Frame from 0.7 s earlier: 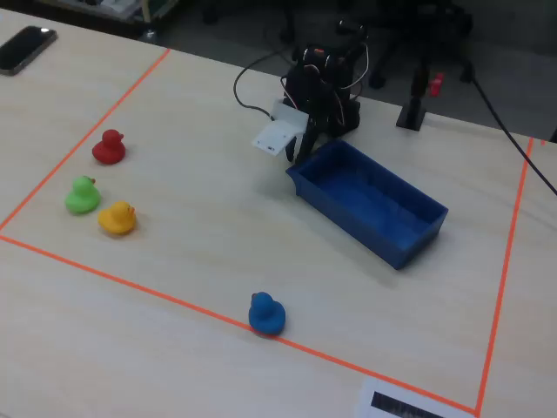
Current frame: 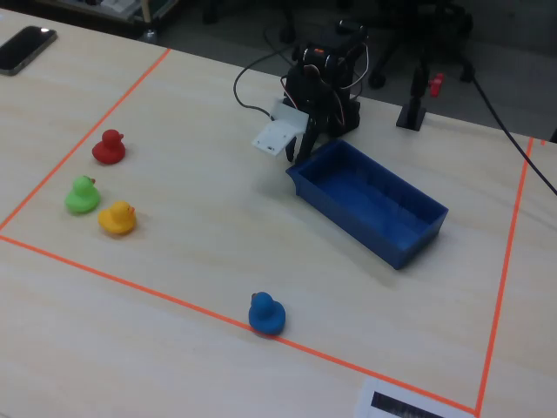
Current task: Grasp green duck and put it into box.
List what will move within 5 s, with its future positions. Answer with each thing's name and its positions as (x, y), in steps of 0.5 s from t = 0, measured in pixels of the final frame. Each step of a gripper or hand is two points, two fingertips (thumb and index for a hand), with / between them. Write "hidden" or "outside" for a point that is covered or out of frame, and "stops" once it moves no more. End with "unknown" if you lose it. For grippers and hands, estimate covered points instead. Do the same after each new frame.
gripper: (293, 162)/(294, 162) (293, 162)/(294, 162) (293, 162)/(294, 162) (294, 162)/(297, 164) (285, 162)/(286, 163) (194, 91)/(205, 103) (103, 10)/(106, 25) (82, 87)/(83, 108) (66, 98)/(70, 120) (58, 117)/(64, 140) (49, 125)/(54, 150)

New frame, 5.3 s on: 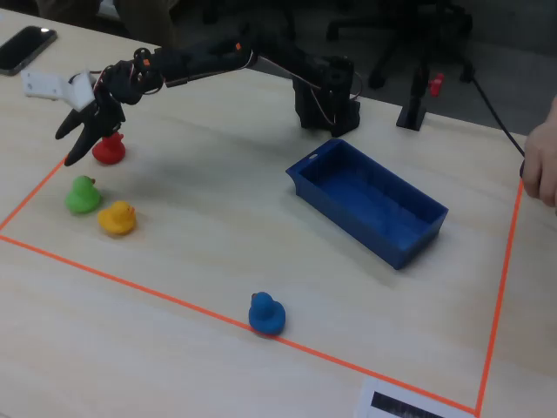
green duck: (83, 196) (83, 196) (83, 196) (83, 196) (86, 187) (90, 179) (136, 153) (286, 146) (361, 168) (360, 187) (360, 187)
human hand on the right: (525, 178)/(533, 195) (516, 203)/(523, 222) (507, 212)/(514, 232) (501, 220)/(508, 240) outside outside outside outside outside outside outside
human hand on the left: outside outside outside outside outside outside outside outside (18, 10)/(9, 25) (33, 9)/(23, 23) (46, 7)/(35, 20)
gripper: (55, 140)/(59, 164) (63, 163)/(67, 187) (65, 173)/(70, 197) (69, 181)/(74, 204) (72, 185)/(78, 205) (78, 179)/(79, 183) (107, 148)/(107, 150) (304, 145)/(308, 147) (353, 170)/(360, 173) (301, 169)/(319, 177) (280, 130)/(280, 130)

